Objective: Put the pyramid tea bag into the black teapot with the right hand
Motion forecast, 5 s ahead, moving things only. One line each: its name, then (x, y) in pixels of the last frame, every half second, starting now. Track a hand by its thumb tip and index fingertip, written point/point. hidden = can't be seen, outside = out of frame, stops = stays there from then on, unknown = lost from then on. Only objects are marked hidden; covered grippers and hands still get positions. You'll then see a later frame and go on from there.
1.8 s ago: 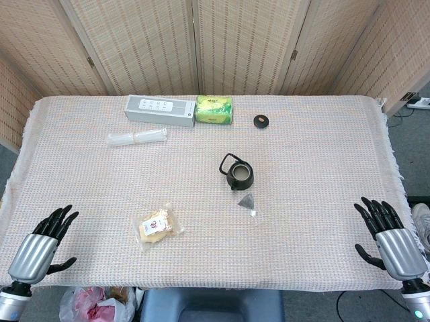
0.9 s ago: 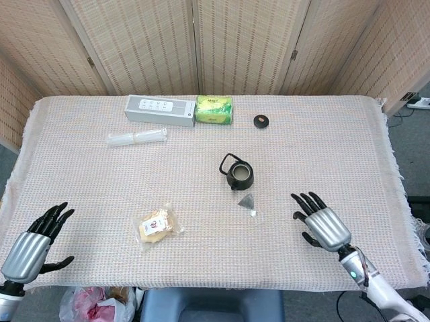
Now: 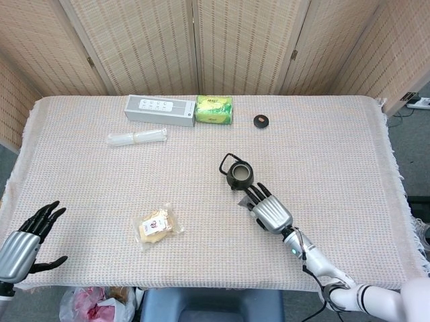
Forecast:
pyramid tea bag: (247, 201) (247, 201) (247, 201) (247, 201) (246, 201) (245, 203) (240, 205) (237, 187) (236, 181) (240, 174) (238, 178)
left robot hand: (67, 257)/(66, 209) (65, 256)/(64, 207) (64, 255)/(62, 206) (64, 254)/(61, 205) (63, 253)/(60, 205) (63, 253)/(60, 204) (63, 251)/(60, 202) (60, 247)/(55, 199) (58, 245)/(52, 196) (57, 242)/(51, 194) (57, 240)/(50, 192)
right robot hand: (257, 219)/(250, 209) (253, 217)/(247, 209) (252, 216)/(247, 210) (251, 214)/(248, 210) (250, 211)/(248, 207) (249, 203)/(246, 199) (244, 184)/(242, 179) (239, 166)/(237, 162) (240, 157)/(238, 152) (243, 151)/(242, 147) (244, 149)/(243, 145)

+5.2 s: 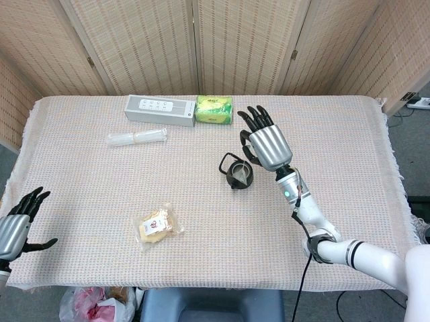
right robot hand: (244, 147)/(243, 144) (246, 149)/(245, 146) (249, 165)/(247, 161) (259, 200)/(253, 191) (271, 220)/(247, 193) (273, 197)/(253, 172) (265, 187)/(249, 165) (258, 190)/(243, 170) (253, 190)/(239, 171) (251, 190)/(238, 172) (248, 192)/(238, 174)

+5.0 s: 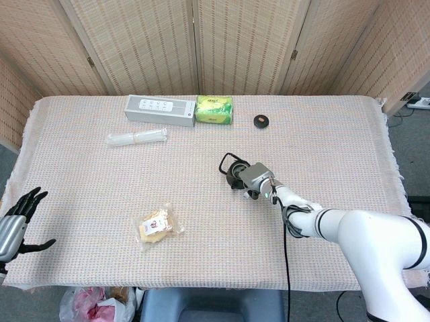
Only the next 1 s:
left robot hand: (56, 240)/(48, 192) (56, 241)/(48, 193) (63, 244)/(58, 196)
right robot hand: (248, 192)/(238, 174) (254, 192)/(243, 169) (300, 194)/(284, 162)

